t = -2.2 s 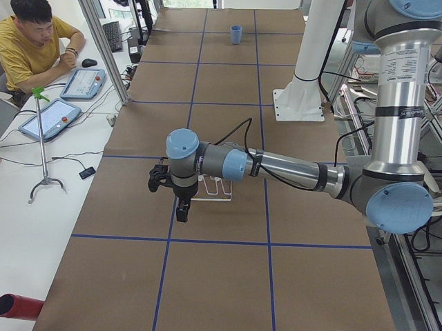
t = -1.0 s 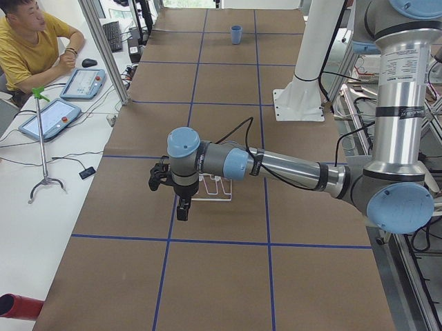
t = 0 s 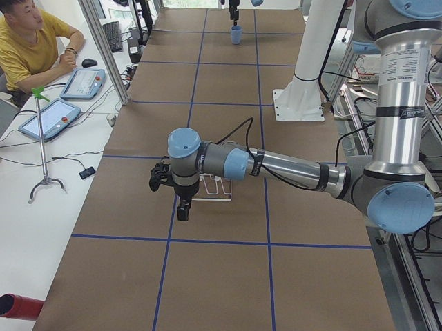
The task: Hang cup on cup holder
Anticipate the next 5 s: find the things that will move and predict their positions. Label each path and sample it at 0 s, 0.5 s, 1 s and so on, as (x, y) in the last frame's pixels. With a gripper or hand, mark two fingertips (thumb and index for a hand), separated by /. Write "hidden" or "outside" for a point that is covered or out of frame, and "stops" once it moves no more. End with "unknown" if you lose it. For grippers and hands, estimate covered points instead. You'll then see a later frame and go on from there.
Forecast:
light blue cup: (236, 34) (236, 34) (231, 33) (220, 29) (209, 26) (202, 22) (206, 19) (210, 15) (217, 16) (228, 22) (239, 29)
robot's left gripper: (185, 219)/(191, 197) (185, 220)/(191, 197) (185, 220)/(191, 197) (184, 214)/(190, 192) (168, 190)/(180, 170) (162, 166)/(178, 150) (172, 132)/(183, 115) (193, 92)/(197, 71) (214, 71)/(214, 49) (227, 59)/(224, 38) (233, 54)/(230, 33)
robot's right gripper: (235, 29)/(232, 24) (235, 32)/(233, 29) (233, 32)/(233, 32) (224, 28)/(224, 28) (207, 22)/(206, 22) (199, 19)/(199, 19) (201, 14)/(201, 14) (207, 12)/(206, 12) (217, 20)/(217, 20) (229, 32)/(229, 32) (238, 39)/(237, 39)

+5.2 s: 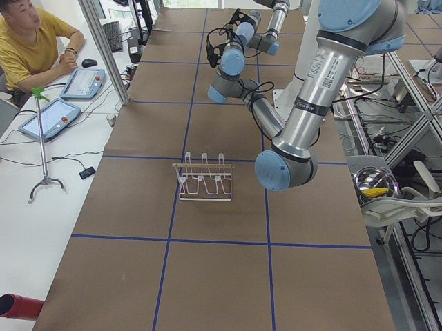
light blue cup: (244, 32) (244, 32) (243, 33) (243, 34) (243, 34) (242, 35) (242, 36) (242, 37) (241, 38) (234, 38) (225, 37)
robot's left gripper: (234, 53)/(231, 32) (237, 52)/(232, 32) (239, 52)/(234, 32) (239, 52)/(235, 32) (239, 52)/(235, 32) (239, 52)/(235, 33) (239, 52)/(235, 34) (239, 51)/(236, 36) (239, 51)/(236, 37) (234, 49)/(232, 34) (220, 55)/(219, 38)
robot's right gripper: (240, 41)/(240, 41) (241, 41)/(241, 41) (239, 42)/(238, 42) (237, 42)/(237, 43) (237, 43)/(236, 43) (237, 44)/(236, 45) (236, 45)/(236, 45) (238, 44)/(236, 47) (243, 31)/(235, 46) (235, 28)/(228, 43) (212, 34)/(209, 42)

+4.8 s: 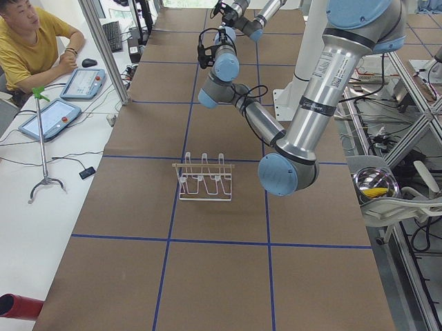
light blue cup: (225, 37) hidden hidden (190, 80) (185, 107) (185, 123) (186, 131) (187, 140) (188, 146) (187, 151) (185, 155)
robot's left gripper: (225, 50)/(223, 34) (210, 64)/(210, 47) (195, 73)/(197, 57) (190, 90)/(193, 74) (181, 115)/(187, 101) (183, 131)/(189, 120) (186, 140)/(192, 129) (184, 145)/(190, 134) (184, 149)/(190, 138) (182, 155)/(188, 144) (182, 160)/(188, 150)
robot's right gripper: (221, 31)/(216, 43) (201, 32)/(201, 36) (201, 29)/(201, 26) (211, 21)/(209, 16) (215, 18)/(213, 13) stops

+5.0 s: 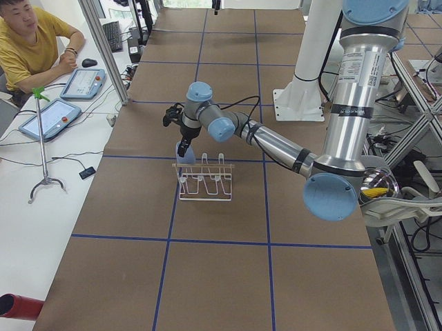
human hand on the left: (72, 56)/(76, 61) (72, 56)/(76, 61) (72, 56)/(76, 61) (72, 56)/(76, 61) (72, 56)/(76, 61) (72, 56)/(76, 61) (72, 56)/(76, 61) (72, 56)/(76, 61) (72, 56)/(76, 61) (72, 56)/(76, 61) (63, 45)/(68, 49)
robot's left gripper: (182, 159)/(188, 149) (180, 164)/(186, 154) (178, 161)/(186, 147) (180, 152)/(189, 138) (165, 167)/(178, 152) (159, 209)/(173, 190) (183, 235)/(192, 212) (194, 237)/(202, 213) (195, 234)/(203, 210) stops
robot's right gripper: (216, 18)/(213, 12) (216, 18)/(213, 12) (215, 18)/(213, 12) (216, 18)/(214, 12) (219, 15)/(217, 10) (220, 12)/(220, 6) (220, 7)/(219, 1) stops

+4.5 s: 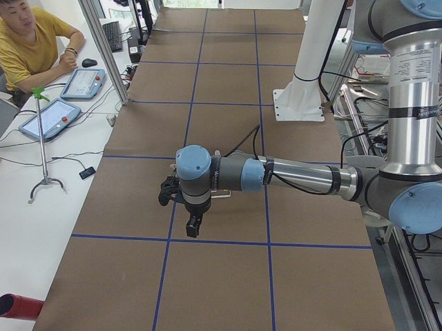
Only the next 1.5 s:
human hand on the left: (72, 56)/(76, 61) (62, 45)/(68, 49) (53, 34)/(60, 37) (47, 28)/(55, 30)

